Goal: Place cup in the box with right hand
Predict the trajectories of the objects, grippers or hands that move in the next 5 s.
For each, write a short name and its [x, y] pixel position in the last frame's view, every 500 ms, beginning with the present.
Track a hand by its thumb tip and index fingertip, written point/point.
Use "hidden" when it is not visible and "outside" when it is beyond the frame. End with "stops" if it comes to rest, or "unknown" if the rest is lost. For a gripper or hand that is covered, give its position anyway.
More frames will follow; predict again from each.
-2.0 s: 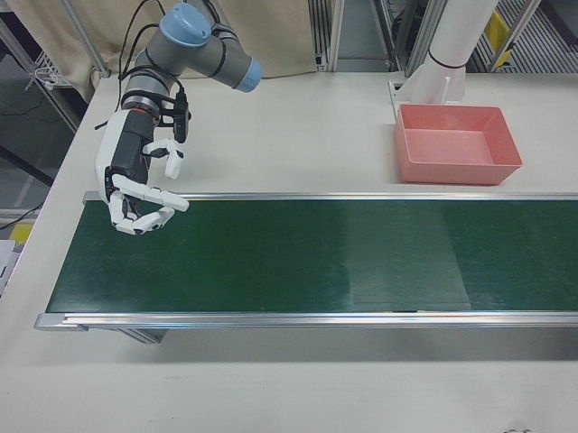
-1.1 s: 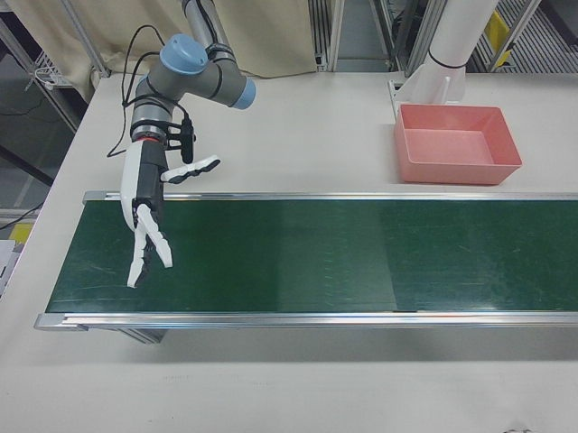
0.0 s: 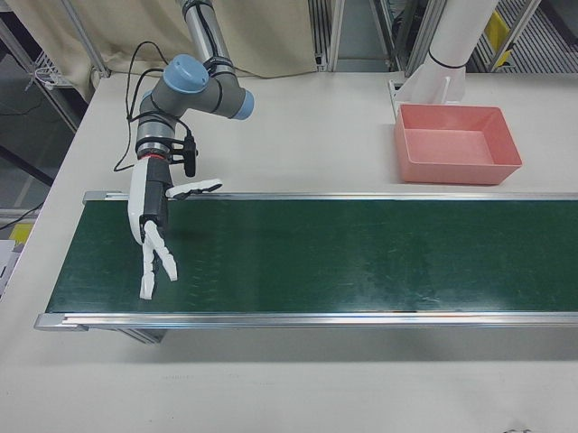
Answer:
blue plastic cup: hidden hidden hidden [517, 245] [462, 245] [407, 245] [344, 243] [278, 242] [243, 221] [288, 180] [370, 135]
white five-fingered robot hand: [220, 183]/[174, 279] [236, 188]/[195, 282] [252, 192]/[216, 285] [265, 196]/[234, 288] [269, 200]/[238, 291] [272, 203]/[243, 294] [273, 212]/[251, 289] [273, 226]/[261, 280] [271, 213]/[266, 258] [311, 167]/[315, 215] [385, 118]/[401, 165]

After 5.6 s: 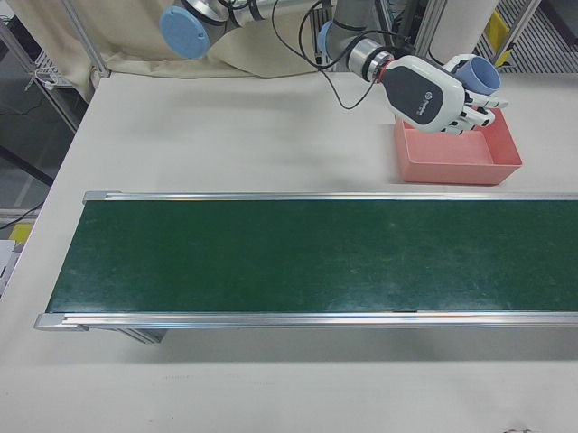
blue plastic cup: [471, 81] [473, 87] [468, 115] [459, 156] [461, 159] [464, 161] stops
white five-fingered robot hand: [475, 57]/[507, 103] [480, 65]/[514, 109] [483, 65]/[518, 113] [445, 71]/[468, 134] [354, 102]/[348, 183] [264, 133]/[228, 232] [207, 157]/[154, 267] [204, 169]/[152, 278] [202, 181]/[151, 290] [232, 194]/[190, 299] [278, 205]/[247, 304]

